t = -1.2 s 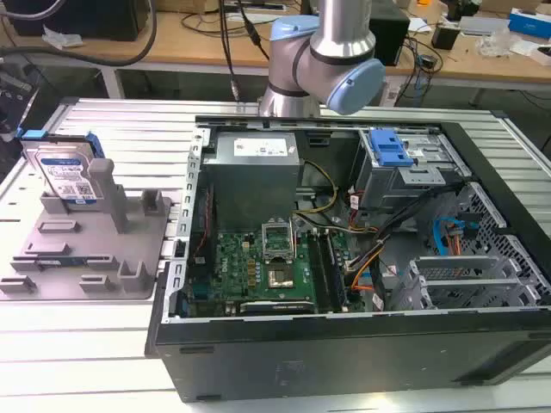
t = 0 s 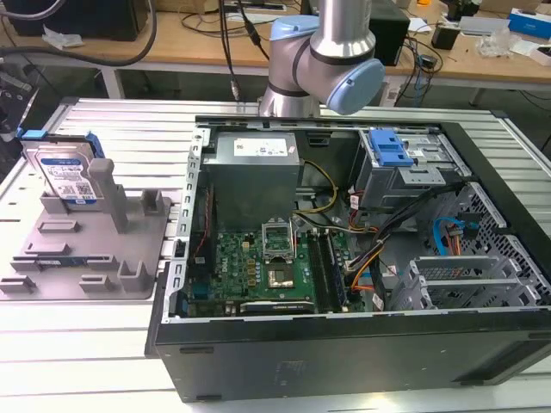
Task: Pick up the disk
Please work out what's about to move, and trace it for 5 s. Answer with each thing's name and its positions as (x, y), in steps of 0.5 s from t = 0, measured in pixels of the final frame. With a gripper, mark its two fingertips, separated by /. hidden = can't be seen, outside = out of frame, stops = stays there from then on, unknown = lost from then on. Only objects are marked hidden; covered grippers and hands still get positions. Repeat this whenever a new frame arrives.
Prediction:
robot gripper: (3, 160)/(19, 155) (5, 160)/(19, 154) (7, 161)/(19, 152) (9, 161)/(19, 151) (11, 162)/(19, 149) (14, 160)/(18, 148) (18, 159)/(18, 147) (21, 158)/(17, 145) (25, 157)/(16, 145) (28, 154)/(16, 141) (29, 151)/(15, 137)

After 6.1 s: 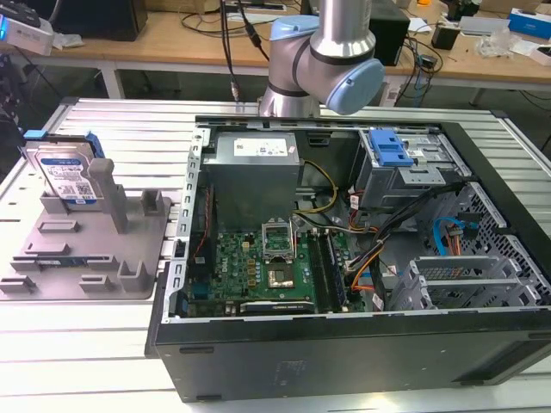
robot gripper: (25, 150)/(15, 131) (24, 149)/(15, 130) (21, 144)/(19, 126) (17, 138)/(24, 119) (15, 139)/(30, 118) (15, 139)/(33, 117) (15, 139)/(35, 117) (15, 139)/(36, 117) (15, 139)/(37, 117) (20, 143)/(40, 121) (25, 147)/(43, 125)

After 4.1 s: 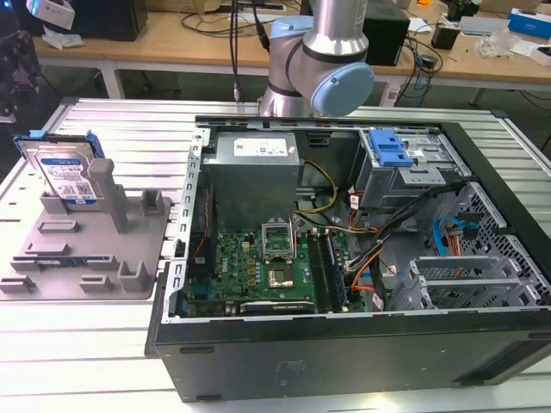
robot gripper: (15, 139)/(37, 117) (21, 143)/(40, 122) (26, 147)/(44, 126) (30, 151)/(46, 130) (30, 153)/(47, 133) (31, 154)/(48, 134) (32, 156)/(49, 136) (32, 157)/(50, 137) (33, 159)/(51, 138) stops

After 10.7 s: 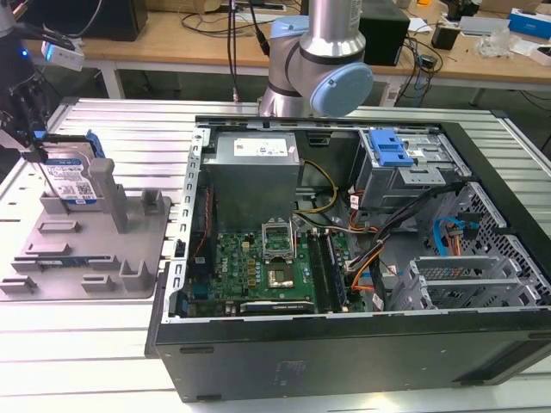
hard disk in blue caddy: (71, 172) (71, 172) (70, 171) (70, 170) (64, 157) (56, 140) (48, 123) (40, 106) (32, 89) (24, 72) (19, 62)
robot gripper: (38, 162)/(44, 151) (38, 162)/(44, 151) (37, 161)/(43, 150) (36, 159)/(42, 148) (29, 145)/(35, 134) (19, 126)/(25, 115) (9, 105)/(14, 94) (2, 85)/(3, 74) outside outside outside

